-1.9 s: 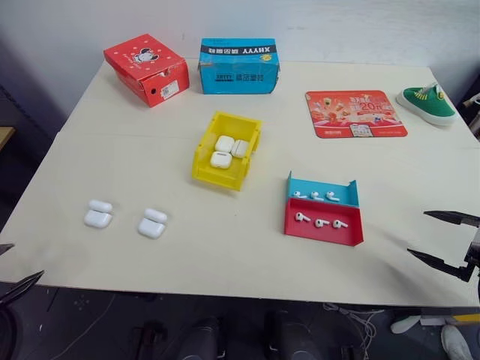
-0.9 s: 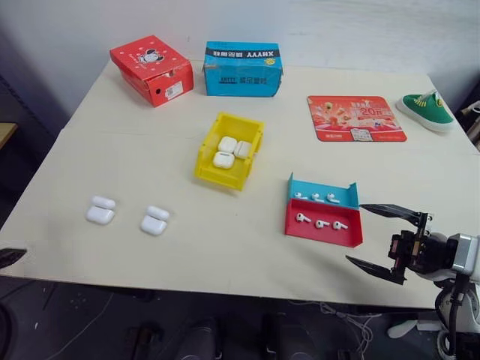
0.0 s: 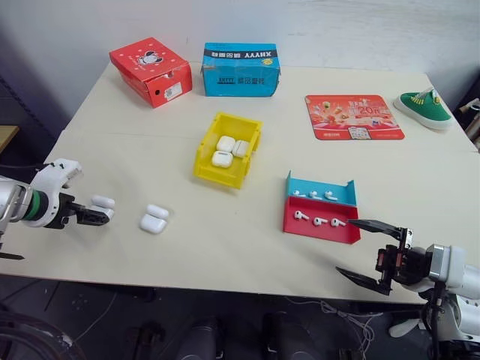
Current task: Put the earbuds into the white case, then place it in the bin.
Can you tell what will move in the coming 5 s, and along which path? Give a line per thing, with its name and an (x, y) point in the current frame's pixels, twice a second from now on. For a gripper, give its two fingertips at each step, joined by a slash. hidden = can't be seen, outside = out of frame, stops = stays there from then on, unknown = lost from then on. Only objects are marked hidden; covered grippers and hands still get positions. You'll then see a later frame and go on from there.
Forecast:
white earbud charging case: (101, 209) (108, 206) (107, 209) (117, 192) (202, 213) (233, 222) (234, 223) (237, 227) (240, 234) (241, 237) (240, 239)
white earbud: (337, 223) (342, 224) (340, 223) (340, 224) (345, 225) (348, 225) (351, 228) (351, 227) (350, 227) stops
white earbud: (331, 196) (336, 198) (334, 197) (333, 197) (338, 198) (341, 199) (345, 200) (344, 199) (343, 199) stops
left gripper: (106, 214)/(109, 220) (118, 210)/(121, 216) (115, 212)/(119, 218) (118, 191)/(130, 207) (199, 204)/(217, 237) (230, 211)/(249, 246) (231, 213)/(249, 245) (235, 218)/(252, 250) (238, 223)/(255, 257) (239, 225)/(255, 261) (238, 226)/(253, 263)
right gripper: (347, 220)/(335, 268) (349, 219)/(336, 268) (348, 219)/(335, 266) (358, 216)/(344, 262) (417, 231)/(397, 267) (360, 199)/(349, 237) (335, 208)/(331, 229) (346, 218)/(344, 233) stops

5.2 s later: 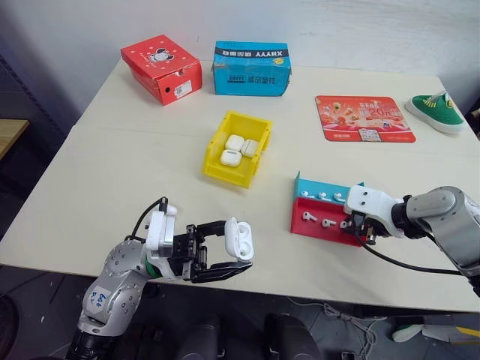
white earbud charging case: (239, 239) (240, 224) (243, 206) (251, 195) (252, 197) (253, 198) (253, 200) (253, 200) (253, 196) (226, 208) (230, 211)
white earbud: (347, 225) (341, 205) (326, 181) (282, 169) (259, 173) (261, 175) (265, 183) (265, 184) (262, 186) (233, 199) (236, 202)
left gripper: (237, 227)/(253, 263) (238, 212)/(255, 249) (241, 195)/(258, 233) (246, 185)/(264, 224) (249, 188)/(265, 227) (250, 189)/(266, 227) (250, 191)/(265, 228) (251, 190)/(266, 227) (251, 185)/(266, 223) (223, 200)/(239, 232) (227, 202)/(243, 235)
right gripper: (346, 220)/(343, 229) (340, 199)/(337, 210) (324, 174)/(320, 187) (277, 158)/(273, 176) (254, 161)/(251, 181) (256, 163)/(253, 182) (262, 173)/(259, 190) (264, 171)/(261, 194) (281, 157)/(275, 212) (453, 221)/(422, 241) (419, 213)/(397, 229)

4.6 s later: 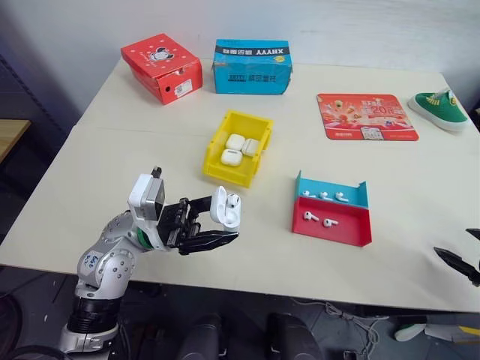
white earbud charging case: (226, 210) (231, 211) (235, 211) (237, 213) (239, 214) (240, 214) (241, 213) (247, 201) (258, 185) stops
white earbud: (233, 201) (237, 202) (241, 202) (243, 205) (245, 206) (246, 206) (247, 204) (253, 192) (262, 177) stops
white earbud: (341, 197) (344, 198) (347, 199) (345, 198) (342, 196) (340, 193) (342, 184) (321, 173) (283, 166) (272, 177) (266, 189)
left gripper: (223, 202)/(239, 234) (228, 202)/(244, 235) (233, 202)/(248, 236) (235, 205)/(250, 238) (237, 206)/(252, 239) (238, 206)/(254, 239) (239, 204)/(254, 237) (245, 193)/(261, 225) (255, 179)/(273, 207) stops
right gripper: (465, 229)/(433, 247) (407, 209)/(388, 225) (350, 189)/(344, 202) (339, 186)/(336, 199) (340, 187)/(337, 198) (340, 187)/(337, 196) (343, 179)/(339, 187) (321, 167)/(317, 176) (282, 160)/(278, 170) (270, 170)/(267, 181) (268, 183)/(265, 201)

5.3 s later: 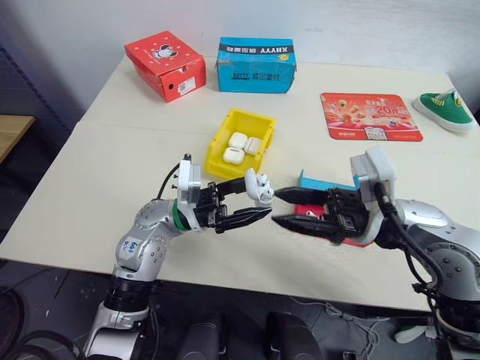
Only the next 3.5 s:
white earbud charging case: (259, 188) (255, 195) (267, 208) (268, 207) (214, 170) (225, 138) (239, 153) (235, 159)
left gripper: (257, 183)/(272, 209) (253, 186)/(266, 215) (264, 196)/(274, 224) (264, 195)/(274, 224) (209, 162)/(221, 185) (220, 130)/(235, 142) (200, 147)/(216, 164) (142, 163)/(158, 194)
right gripper: (275, 193)/(271, 218) (319, 183)/(317, 214) (262, 201)/(261, 205) (281, 201)/(280, 204) (373, 174)/(351, 196) (434, 182)/(392, 209) (440, 197)/(400, 226) (432, 205)/(403, 240)

